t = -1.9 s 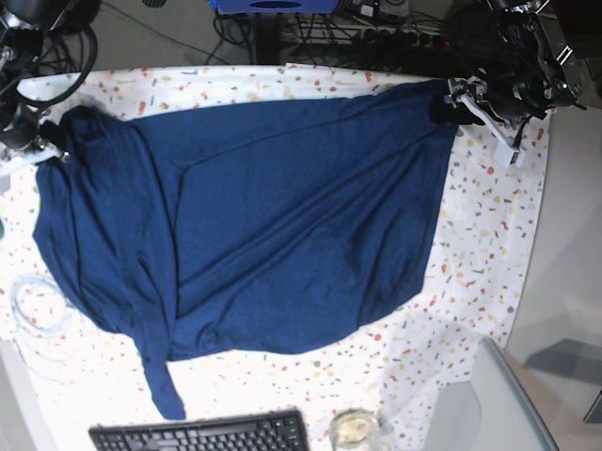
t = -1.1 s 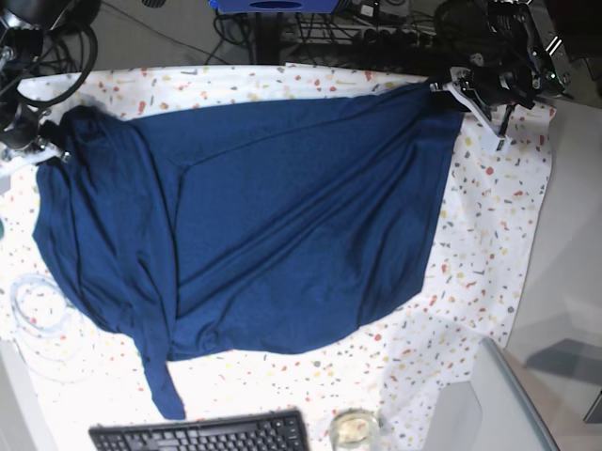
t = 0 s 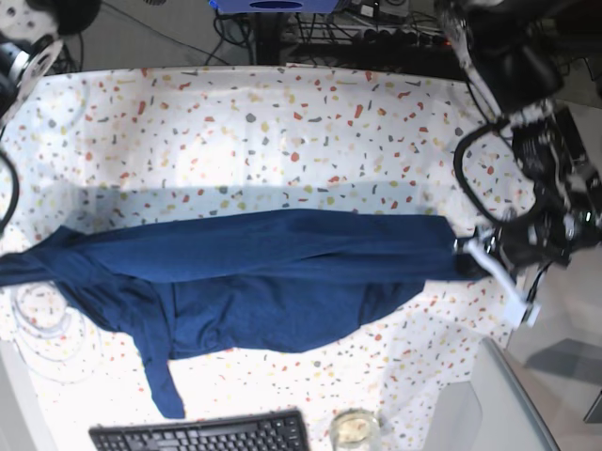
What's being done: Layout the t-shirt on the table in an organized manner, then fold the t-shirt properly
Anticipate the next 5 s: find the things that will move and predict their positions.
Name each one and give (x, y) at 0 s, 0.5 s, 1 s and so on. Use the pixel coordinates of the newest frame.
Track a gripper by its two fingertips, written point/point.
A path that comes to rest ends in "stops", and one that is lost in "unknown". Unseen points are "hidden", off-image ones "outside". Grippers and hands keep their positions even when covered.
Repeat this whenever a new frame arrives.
dark blue t-shirt: (235, 278) (216, 336) (198, 395) (179, 386) (204, 346) (220, 291) (239, 238) (243, 215) (240, 203) stops
robot's left gripper: (459, 266)/(458, 266) (428, 435)/(427, 435) outside outside (437, 419)/(436, 419) (471, 257)/(470, 257) (490, 164)/(489, 164) (477, 116)/(476, 116) (476, 116)/(475, 116) (538, 119)/(498, 122) (414, 228)/(414, 228)
robot's right gripper: outside outside outside outside outside (11, 248)/(10, 247) (37, 171)/(36, 170) (33, 113)/(32, 112) (34, 114)/(34, 113) (11, 155)/outside (47, 223)/(47, 223)

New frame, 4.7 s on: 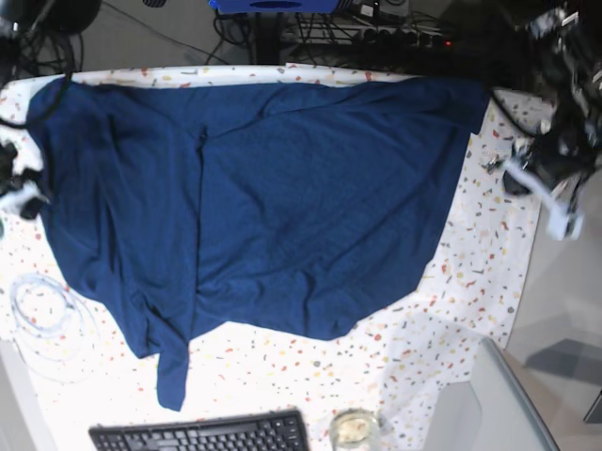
dark blue t-shirt: (238, 202) (238, 202) (236, 204) (234, 204) (232, 203) (228, 202) stops
robot's left gripper: (499, 192)/(499, 192) (399, 203)/(399, 203) (404, 194)/(404, 194) (440, 197)/(440, 197) (434, 155)/(434, 154) (440, 151)/(439, 151) (481, 165)/(481, 165) (505, 154)/(504, 154) stops
robot's right gripper: (32, 220)/(19, 214) (42, 207)/(41, 207) (19, 220)/(19, 219) (28, 228)/(28, 227) (40, 136)/(39, 136) (18, 137)/(18, 137) (76, 282)/(59, 280) (136, 301)/(109, 302) (146, 299)/(146, 299) (155, 295)/(154, 295) (172, 282)/(166, 283)

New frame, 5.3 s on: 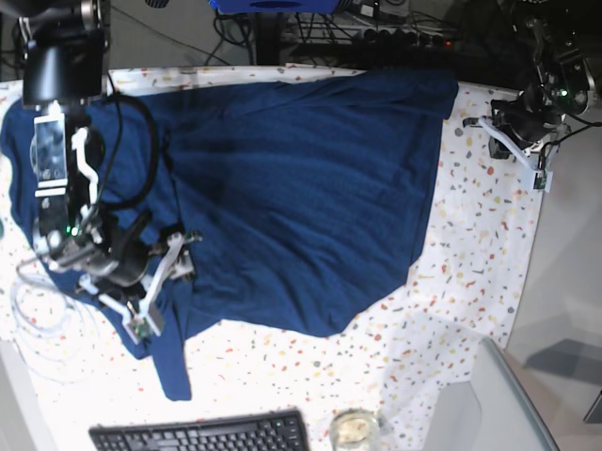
dark blue t-shirt: (226, 201) (226, 201) (231, 216) (235, 227) (235, 228) (235, 228) (235, 228) (235, 228) (235, 228) (235, 228) (228, 213)
robot's left gripper: (489, 155)/(488, 155) (397, 182)/(397, 182) (396, 216)/(396, 216) (401, 227)/(401, 227) (466, 202)/(465, 202) (480, 119)/(434, 116) (447, 120)/(403, 117) (425, 113)/(412, 113) (424, 111)/(422, 111) (424, 108)/(422, 108) (444, 115)/(442, 115)
robot's right gripper: (190, 279)/(151, 292) (62, 208)/(60, 208) (46, 221)/(44, 220) (57, 249)/(55, 248) (29, 247)/(26, 247) (48, 199)/(45, 199) (50, 193)/(47, 193) (36, 170)/(18, 165) (39, 162)/(15, 143) (36, 173)/(18, 152) (18, 142)/(17, 141)

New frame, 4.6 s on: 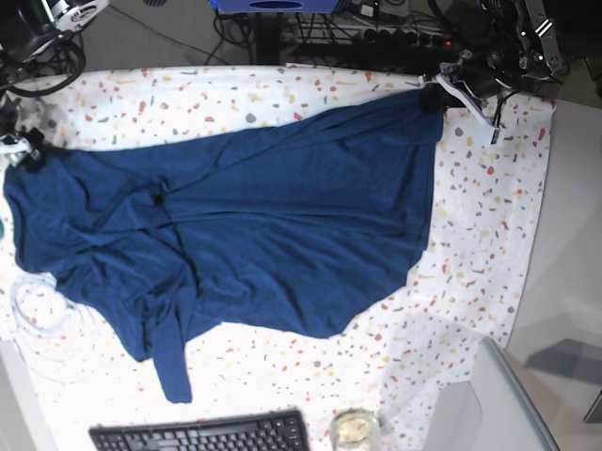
dark blue t-shirt: (235, 228) (226, 209) (226, 203) (226, 197) (224, 196) (222, 202) (222, 207) (223, 213) (224, 218) stops
robot's left gripper: (424, 108)/(422, 108) (455, 117)/(454, 117) (465, 97)/(464, 96) (473, 85)/(472, 84) (460, 99)/(459, 98) (456, 131)/(455, 131) (453, 141)/(451, 141) (448, 155)/(446, 155) (445, 166)/(444, 166) (446, 178)/(444, 178) (450, 189)/(448, 189)
robot's right gripper: (35, 168)/(23, 155) (10, 142)/(9, 141) (8, 114)/(7, 114) (11, 117)/(10, 117) (18, 118)/(17, 118) (22, 125)/(21, 124) (19, 149)/(18, 149) (31, 168)/(30, 168) (29, 177)/(28, 177) stops

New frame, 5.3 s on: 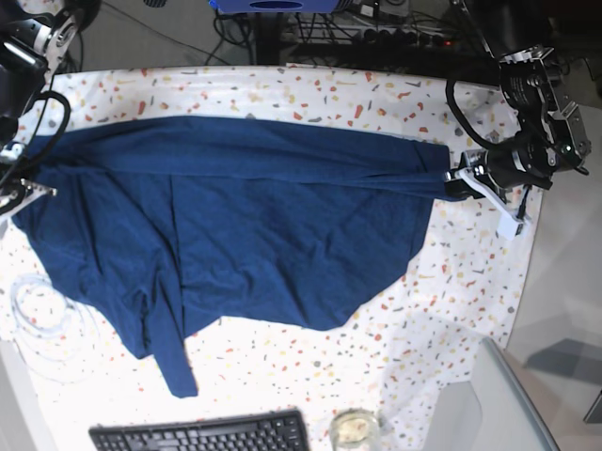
robot's left gripper: (449, 191)/(447, 191) (461, 200)/(431, 206) (468, 187)/(468, 187) (468, 166)/(468, 166) (477, 153)/(477, 153) (477, 114)/(477, 114) (457, 109)/(457, 109) (458, 108)/(458, 108) (458, 107)/(458, 107) (459, 106)/(459, 106) (452, 120)/(452, 120)
robot's right gripper: (31, 179)/(30, 179) (23, 203)/outside (19, 171)/(19, 171) (34, 172)/(33, 171) (27, 175)/(26, 175) (1, 197)/(0, 197) (7, 145)/(6, 145) outside outside outside (54, 171)/(54, 171)

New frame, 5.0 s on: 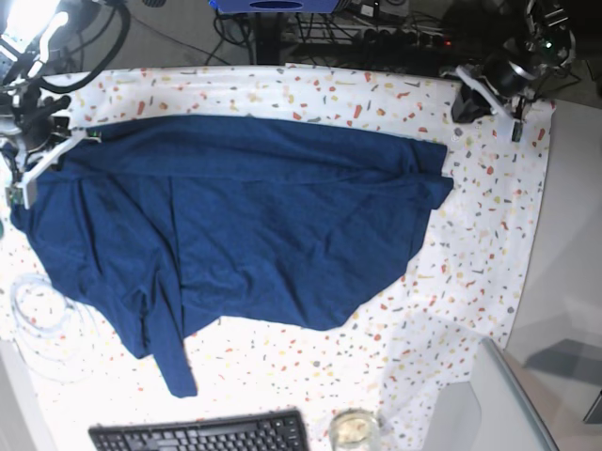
robot's left gripper: (452, 120)/(452, 120) (442, 144)/(404, 141) (433, 146)/(410, 153) (413, 149)/(410, 150) (418, 144)/(417, 144) (419, 141)/(418, 141) (422, 141)/(421, 141) (431, 140)/(430, 140) (435, 144)/(434, 144) stops
robot's right gripper: (54, 171)/(54, 171) (50, 170)/(49, 170) (9, 157)/(9, 157) (26, 142)/(5, 126) (48, 174)/(38, 170) (43, 175)/(42, 175) (40, 196)/(39, 196) (16, 163)/outside (43, 158)/(28, 131) (41, 153)/(34, 139) (48, 162)/(39, 147)

